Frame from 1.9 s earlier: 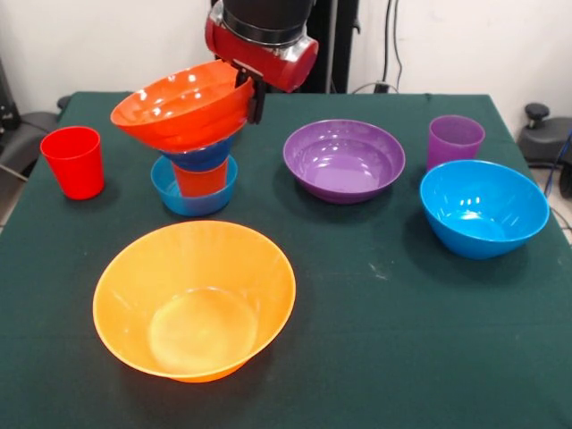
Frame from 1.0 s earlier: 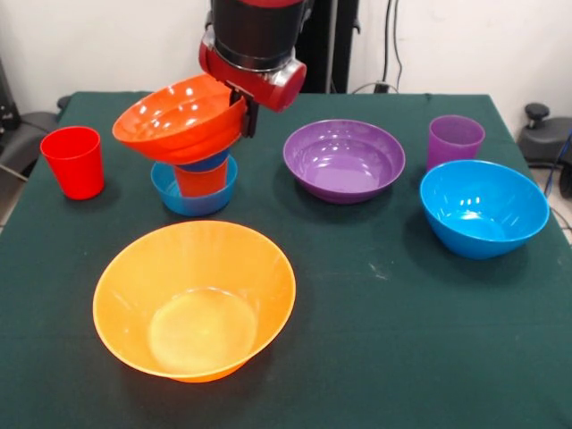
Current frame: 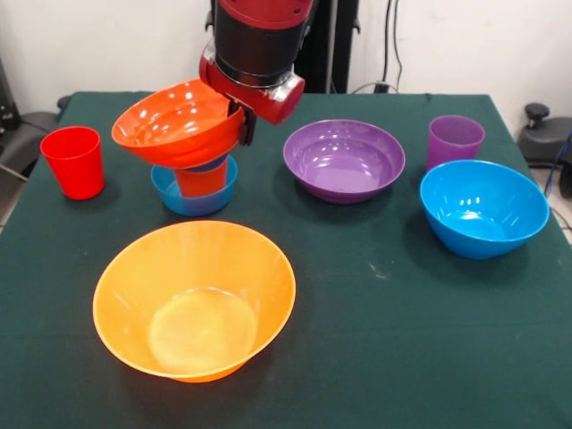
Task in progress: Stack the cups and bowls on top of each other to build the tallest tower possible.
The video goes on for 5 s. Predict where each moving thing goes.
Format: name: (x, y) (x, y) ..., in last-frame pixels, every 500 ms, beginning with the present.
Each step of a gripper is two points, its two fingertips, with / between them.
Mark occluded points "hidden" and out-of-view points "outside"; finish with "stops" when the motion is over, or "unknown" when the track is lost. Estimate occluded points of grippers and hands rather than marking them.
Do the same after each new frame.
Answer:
wide shallow orange bowl: (180, 123) (172, 121) (166, 116) (164, 110) (172, 106) (184, 98) (199, 85) (192, 91) (156, 99) (138, 104) (126, 111)
small dark blue bowl: (197, 145) (197, 145) (197, 145) (197, 145) (196, 144) (197, 138) (205, 120) (198, 123) (164, 132) (147, 140) (137, 147)
ribbed orange cup: (200, 172) (200, 172) (200, 172) (200, 172) (200, 172) (200, 170) (200, 166) (191, 169) (168, 180) (157, 189) (150, 195)
small light blue bowl: (194, 181) (194, 181) (194, 181) (194, 181) (194, 181) (194, 181) (194, 182) (191, 184) (176, 195) (170, 202) (167, 208)
gripper: (243, 144)/(243, 144) (241, 144)/(241, 144) (231, 139)/(231, 139) (230, 131)/(230, 131) (233, 129)/(233, 129) (247, 124)/(247, 124) (253, 117)/(253, 117) (240, 126)/(240, 126) (210, 132)/(210, 132) (195, 137)/(195, 137) (185, 143)/(185, 143)

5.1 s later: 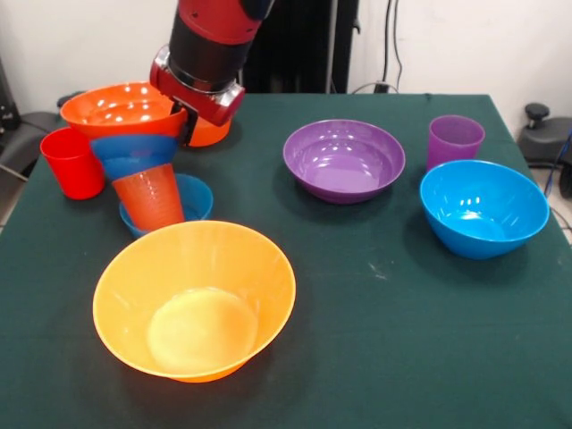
wide shallow orange bowl: (124, 113) (123, 122) (134, 131) (138, 138) (133, 138) (117, 136) (116, 150) (126, 159) (124, 159) (141, 178) (190, 213)
small dark blue bowl: (135, 148) (133, 155) (145, 164) (149, 171) (146, 174) (137, 176) (133, 180) (136, 182) (136, 182) (134, 179) (138, 171)
ribbed orange cup: (149, 197) (147, 204) (155, 209) (158, 214) (157, 217) (155, 219) (153, 220) (156, 220) (156, 220) (154, 221) (152, 222)
small light blue bowl: (166, 209) (164, 215) (162, 223) (162, 228) (161, 228) (158, 229) stops
gripper: (184, 144)/(184, 144) (182, 153)/(182, 153) (196, 161)/(196, 161) (199, 167)/(199, 167) (198, 165)/(198, 165) (184, 160)/(184, 160) (185, 171)/(185, 171) (205, 181)/(205, 181) (202, 181)/(202, 181) (218, 194)/(218, 194) (276, 230)/(276, 230)

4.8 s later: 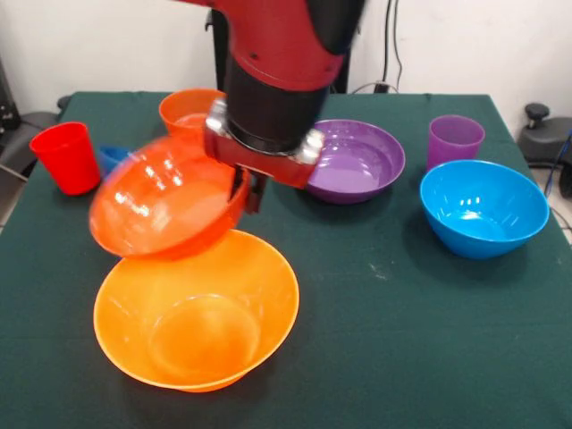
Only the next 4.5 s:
wide shallow orange bowl: (169, 196) (222, 239) (212, 256) (183, 289) (198, 299) (184, 316) stops
small dark blue bowl: (132, 171) (146, 171) stops
large yellow bowl: (197, 308) (197, 308) (199, 305) (185, 306) stops
gripper: (244, 210)/(244, 210) (305, 261)/(305, 261) (285, 270)/(285, 270) (257, 264)/(223, 249) (271, 256)/(236, 241) (281, 222)/(243, 205) (284, 211)/(243, 193) (276, 238)/(237, 221) (285, 239)/(251, 225) (329, 240)/(294, 226)

